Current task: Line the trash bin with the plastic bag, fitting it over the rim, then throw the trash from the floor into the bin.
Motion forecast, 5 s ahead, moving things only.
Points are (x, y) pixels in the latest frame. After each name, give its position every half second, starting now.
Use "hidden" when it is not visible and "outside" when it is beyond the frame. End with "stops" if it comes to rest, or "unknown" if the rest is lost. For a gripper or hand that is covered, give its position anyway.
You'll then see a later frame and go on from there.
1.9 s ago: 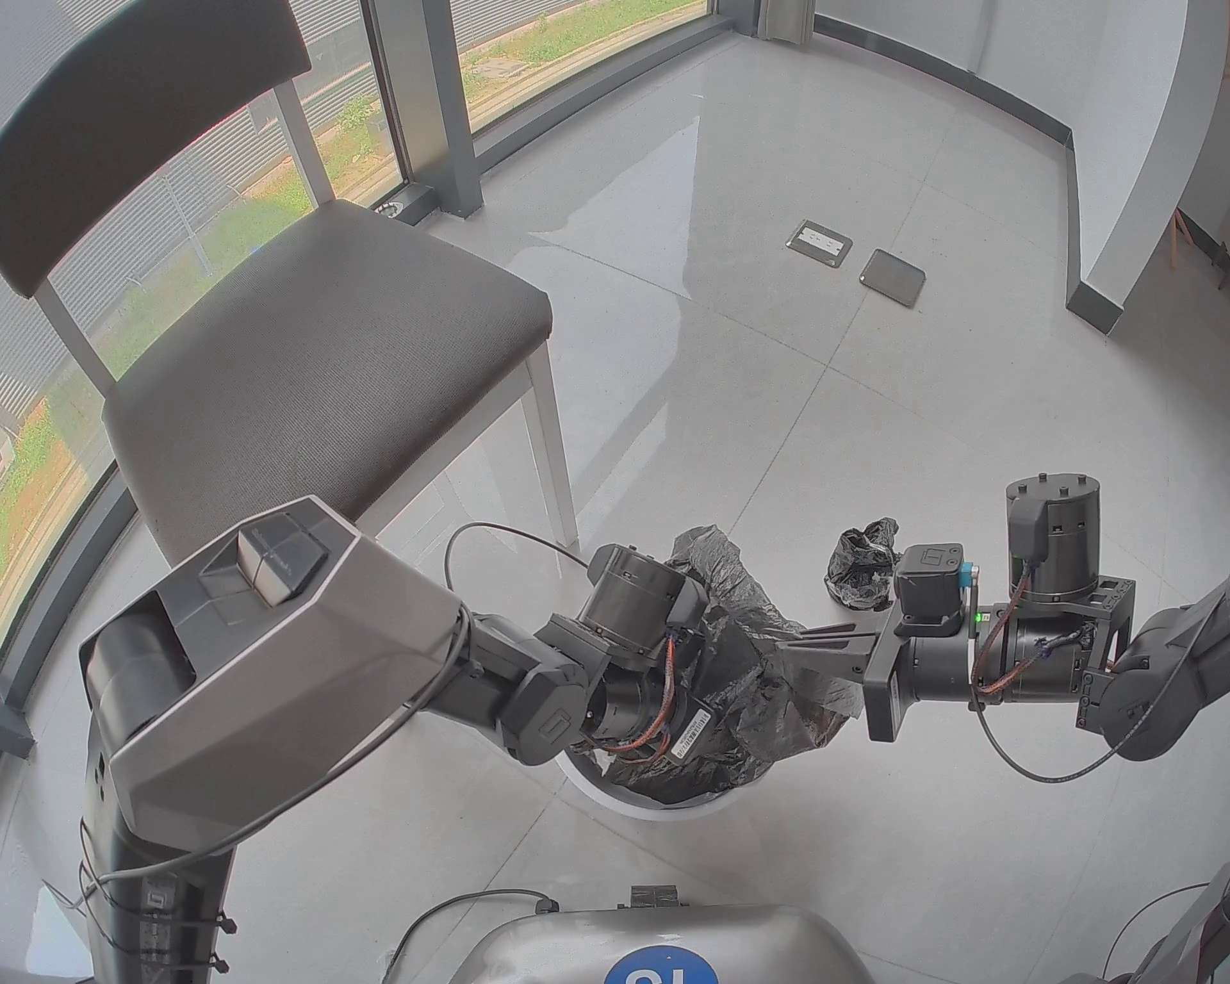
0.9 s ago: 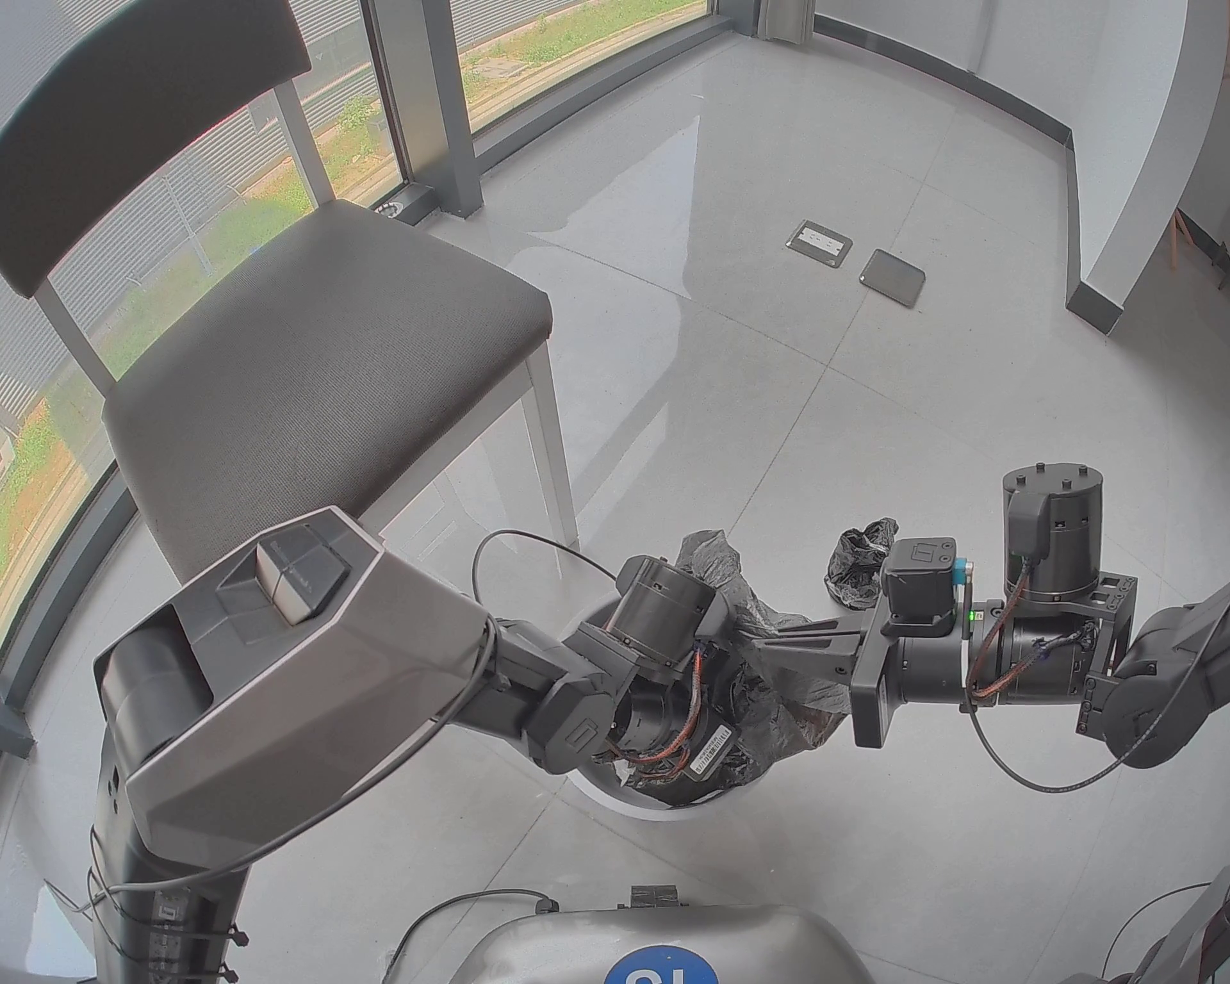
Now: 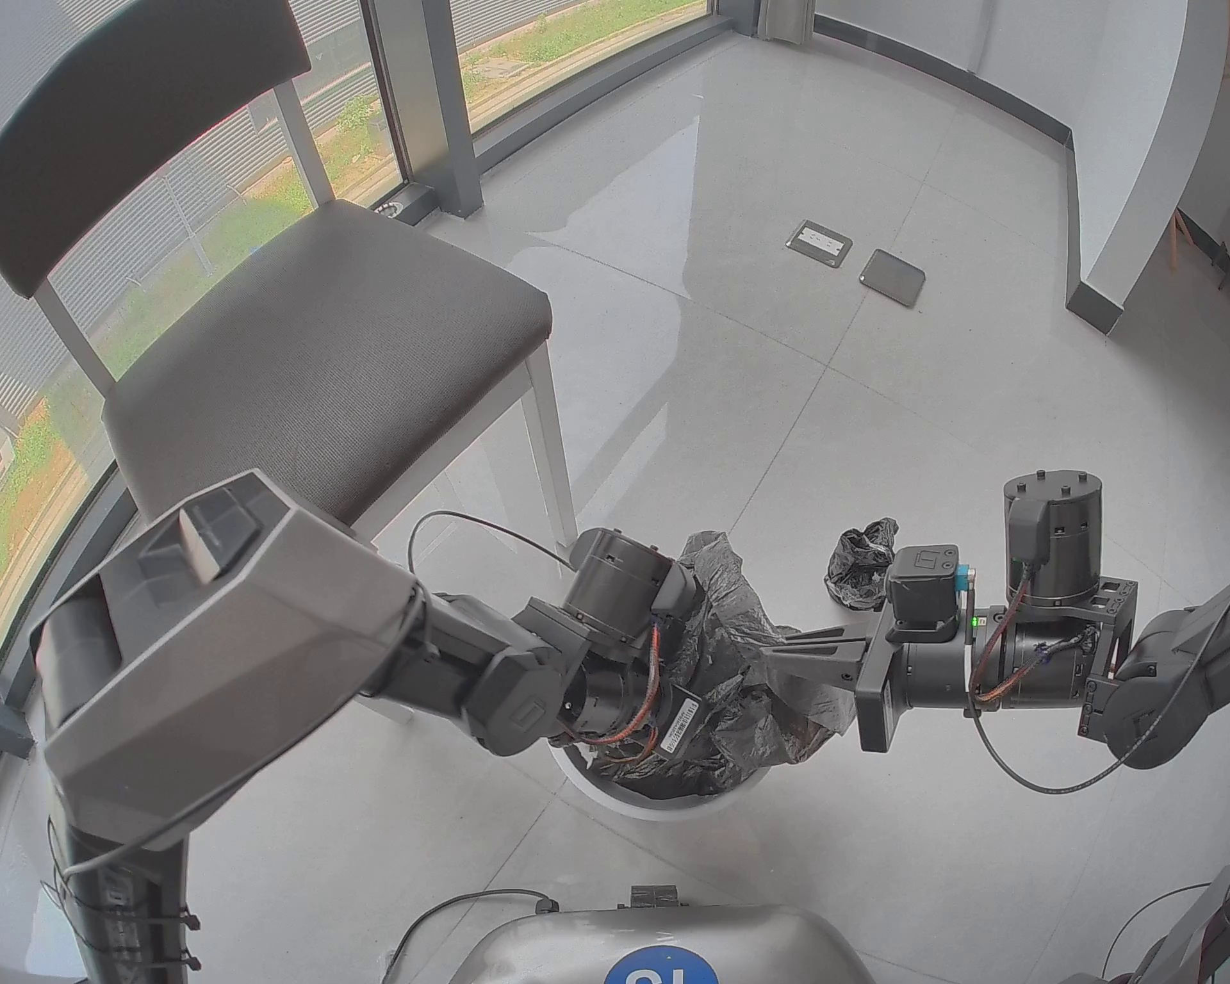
black plastic bin liner: (707, 678) (703, 678) (701, 678) (700, 678) (698, 678) (690, 678) (678, 677) (661, 686) (642, 702) stops
robot's left gripper: (656, 697) (559, 667) (529, 668) (584, 690) (592, 718) (600, 716) (558, 690) (524, 626) (484, 591) (466, 568) (464, 566)
robot's right gripper: (802, 654) (807, 655) (801, 652) (786, 626) (770, 622) (769, 624) (731, 656) (644, 724) (569, 802) (563, 834) (571, 818)

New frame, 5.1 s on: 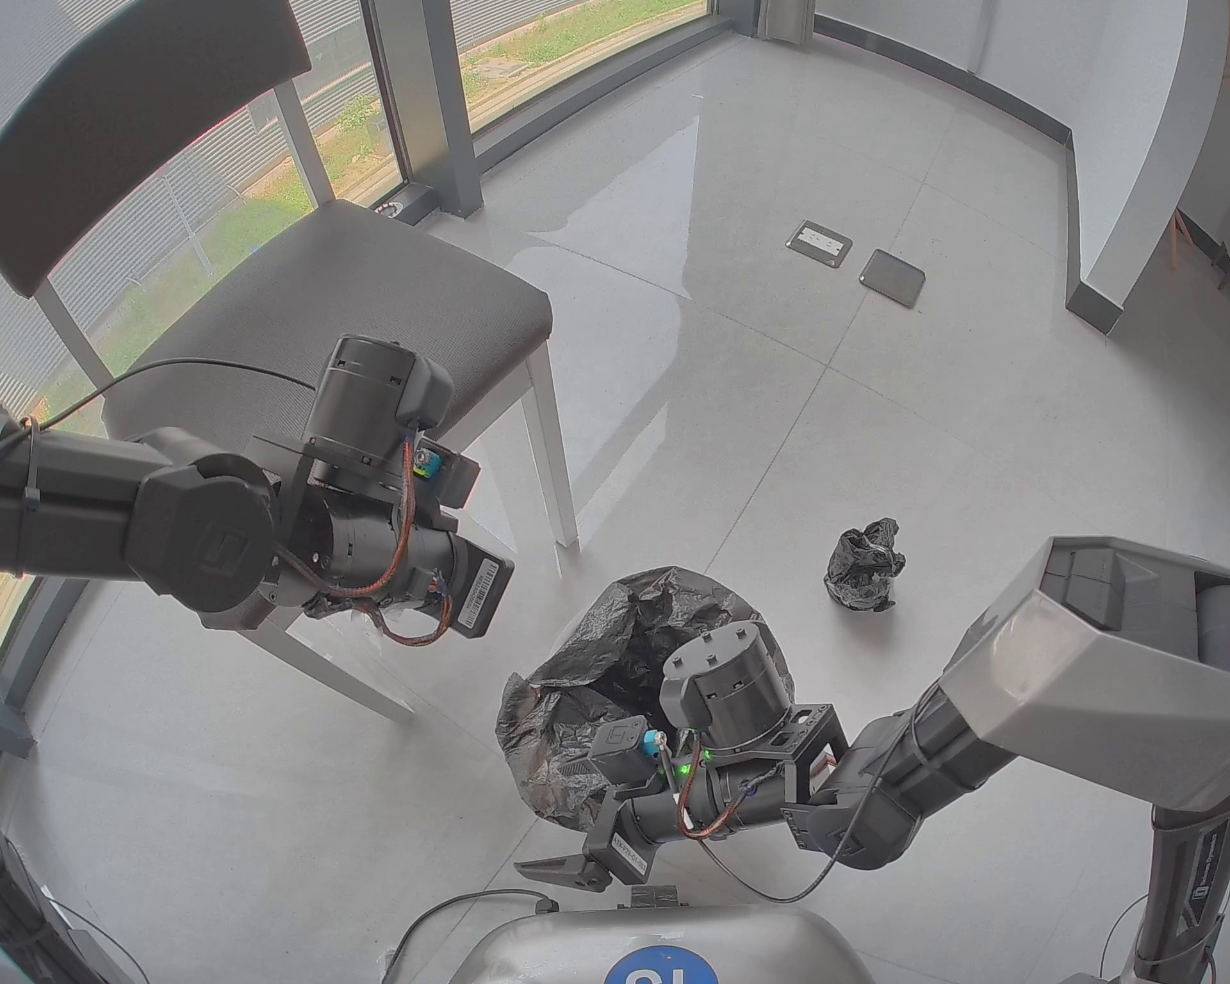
robot's left gripper: (464, 566) (488, 585) (553, 616) (576, 613) (595, 624) (583, 621) (563, 589) (547, 572) (541, 571) (538, 561) (550, 546)
robot's right gripper: (571, 811) (623, 746) (772, 643) (827, 613) (828, 611) (827, 612) (827, 613) (826, 618) (824, 620) (830, 630) (796, 681)

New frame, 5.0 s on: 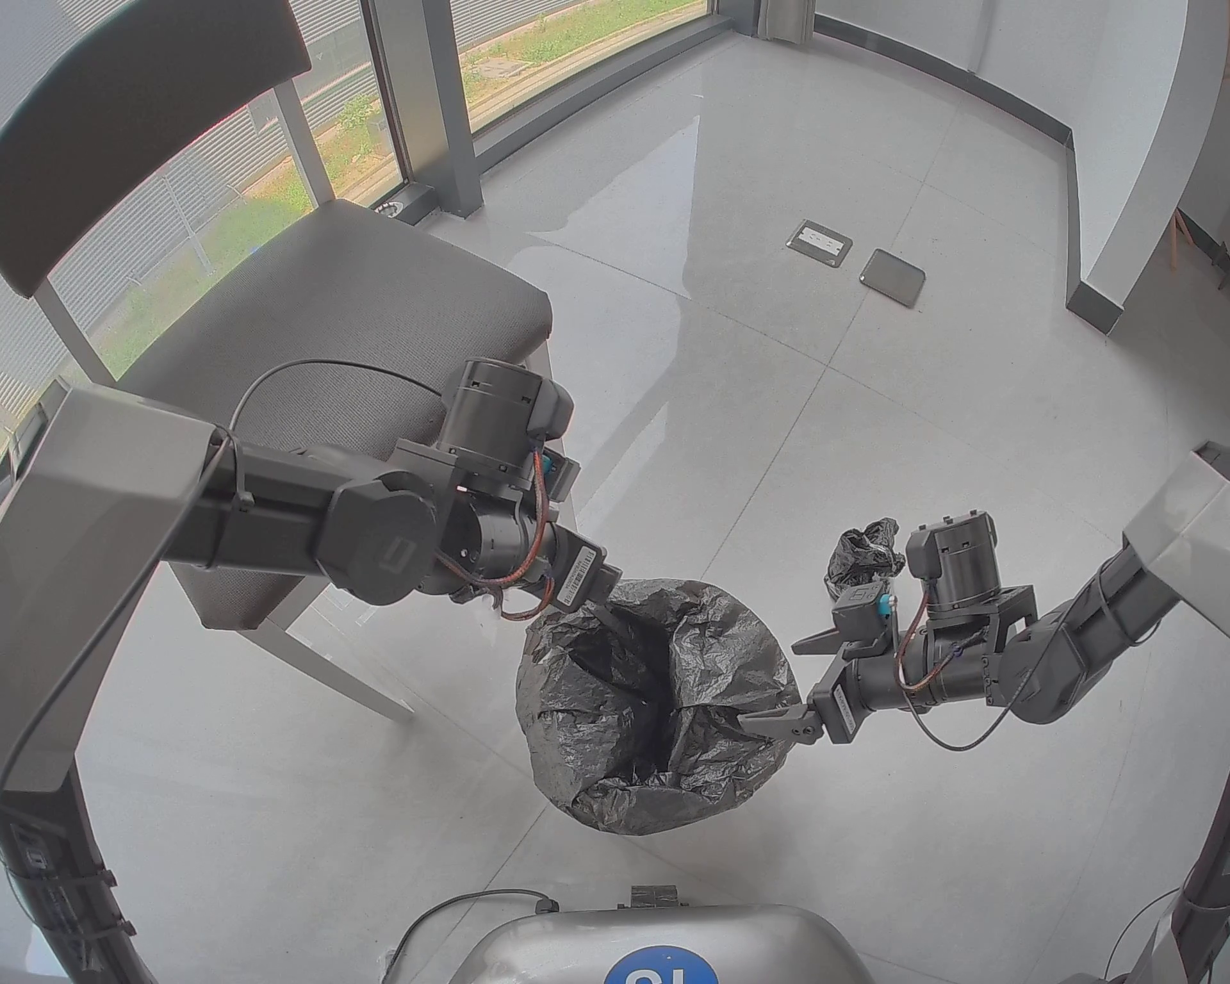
black plastic bin liner: (657, 703) (657, 703) (652, 716) (627, 776) (473, 803) (609, 725) (594, 724) (580, 723) stops
round grey trash bin: (661, 701) (661, 701) (656, 712) (632, 767) (498, 794) (609, 726) (596, 725) (583, 723) stops
robot's left gripper: (550, 546) (555, 537) (554, 531) (547, 522) (544, 518) (542, 524) (500, 559) (434, 619) (432, 639) (425, 654) (447, 666)
robot's right gripper: (796, 681) (814, 698) (807, 709) (807, 708) (807, 701) (810, 700) (808, 693) (813, 701) (822, 724) stops

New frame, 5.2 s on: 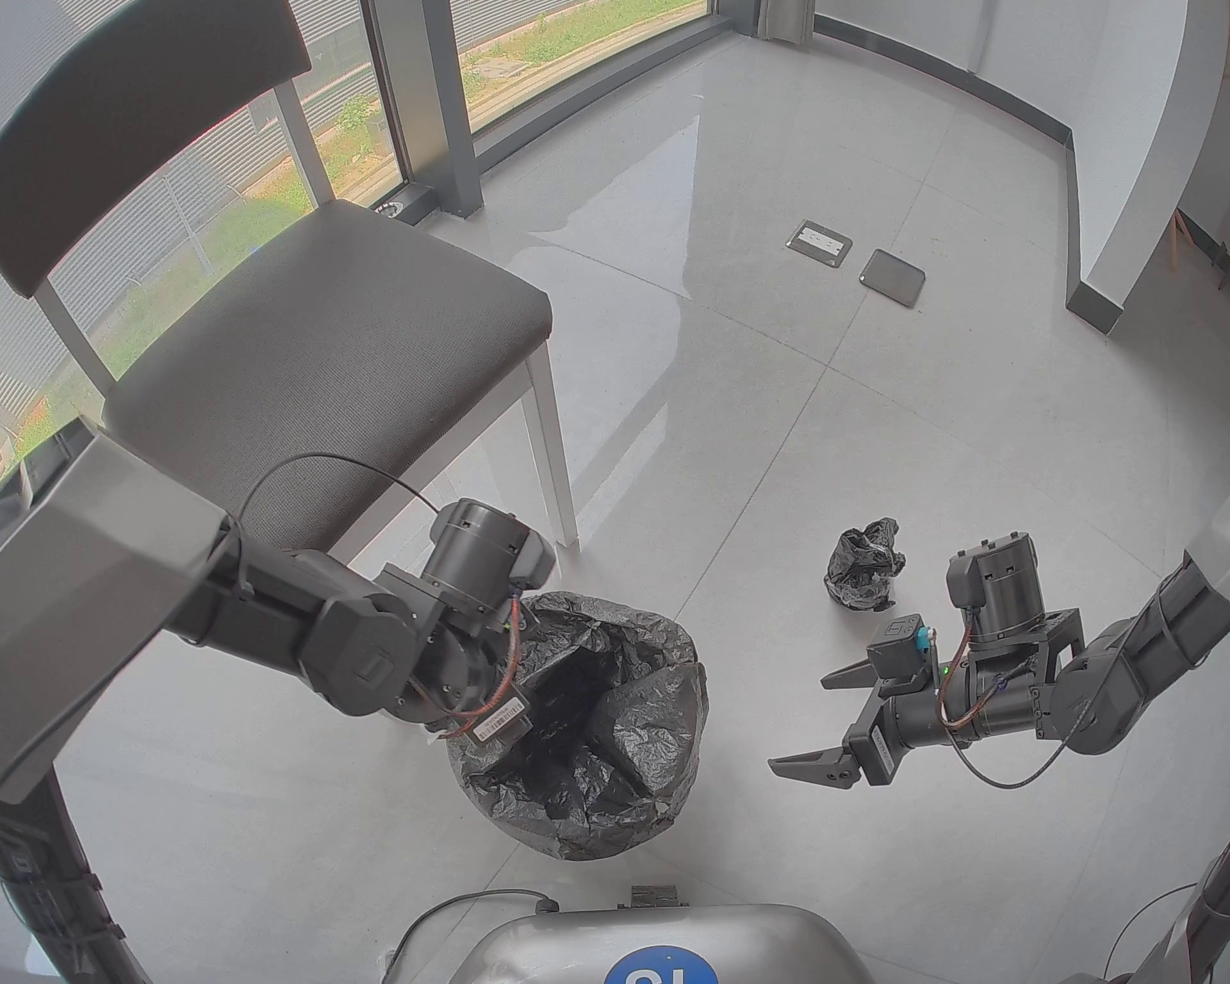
robot's left gripper: (467, 668) (509, 671) (498, 668) (489, 680) (458, 647) (423, 629) (414, 626) (462, 643) (563, 667) (609, 669) (629, 660)
robot's right gripper: (827, 720) (826, 713) (823, 682) (824, 680) (824, 682) (824, 683) (825, 685) (822, 687) (834, 676) (858, 661) (865, 655)

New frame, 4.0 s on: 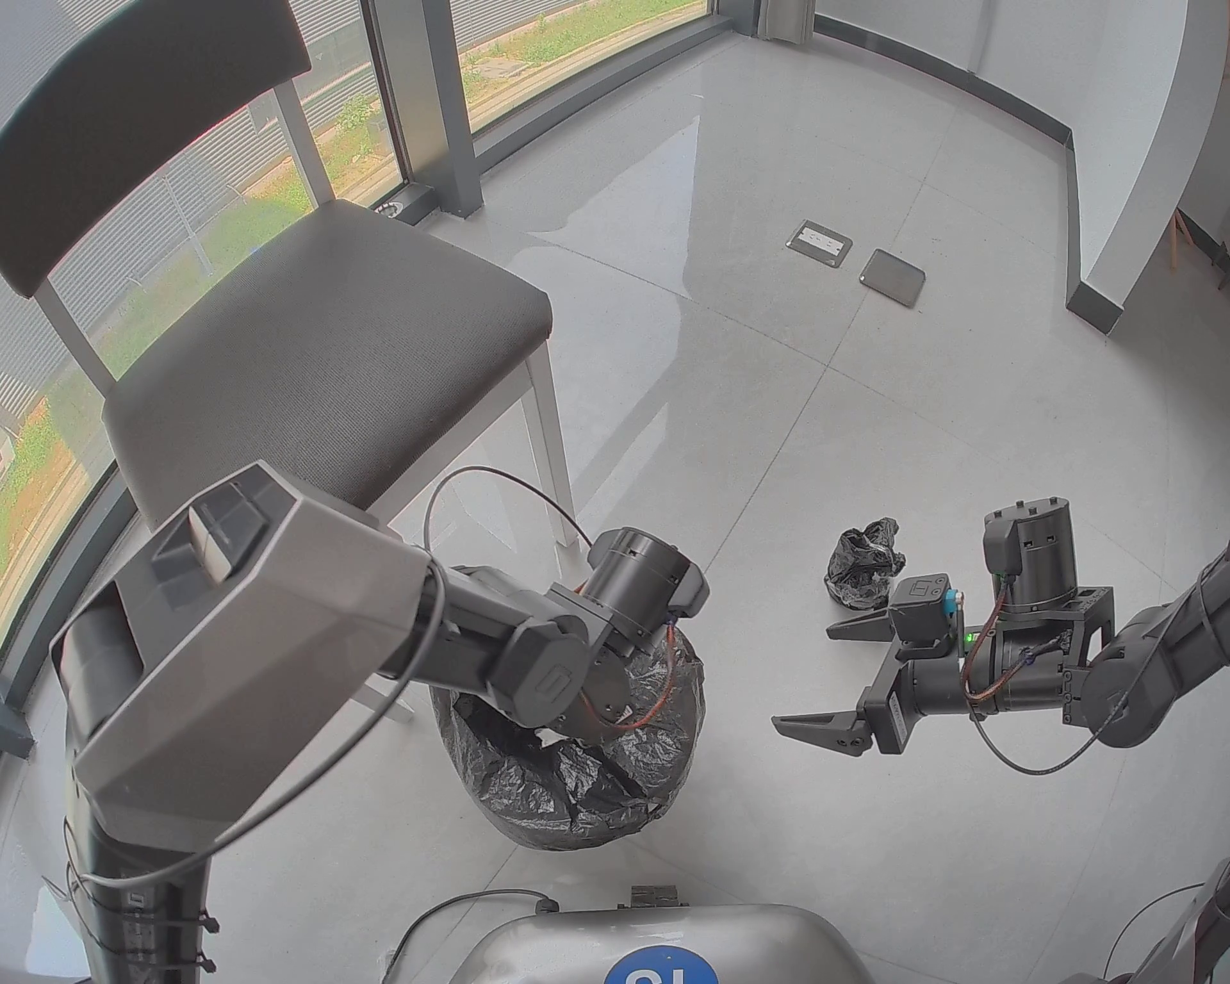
robot's left gripper: (563, 667) (609, 669) (629, 660) (606, 640) (576, 594) (526, 504) (495, 452) (456, 419) (444, 417) (441, 414) (442, 434)
robot's right gripper: (834, 676) (858, 661) (865, 655) (856, 630) (853, 609) (969, 543) (932, 531) (896, 505) (883, 527) (882, 544) (893, 541)

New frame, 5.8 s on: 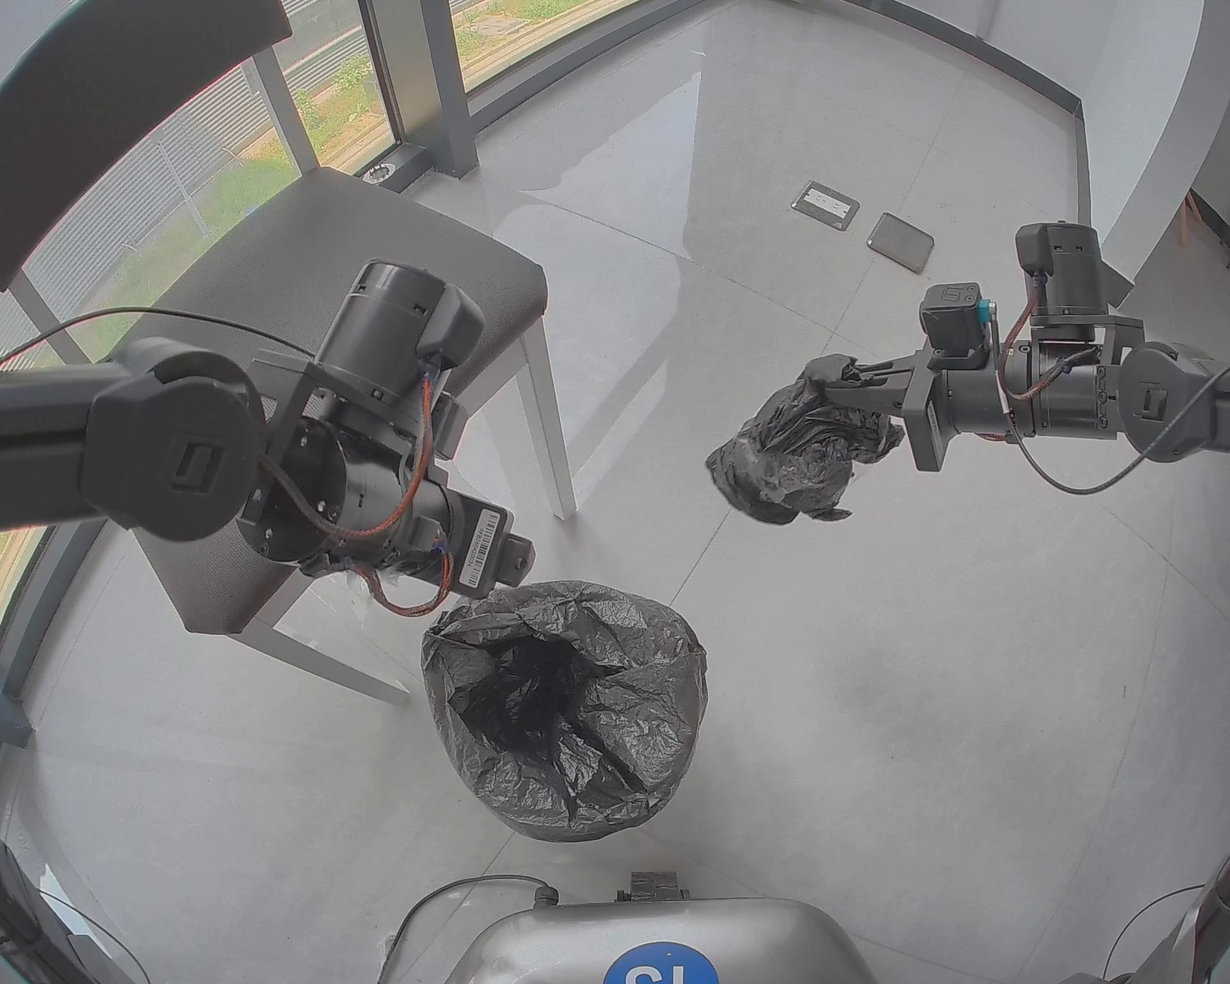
small crumpled black trash bundle: (799, 448) (715, 549) (630, 651) (586, 689) (573, 685) (576, 692) (578, 698) (578, 707) (577, 719) stops
robot's left gripper: (444, 535) (427, 469) (426, 438) (409, 419) (355, 417) (320, 413) (324, 414) (332, 434) (330, 499) (269, 547) (35, 674)
robot's right gripper: (859, 392) (754, 476) (641, 617) (611, 667) (584, 665) (597, 678) (600, 700) (603, 669) (683, 594) (1008, 515) outside

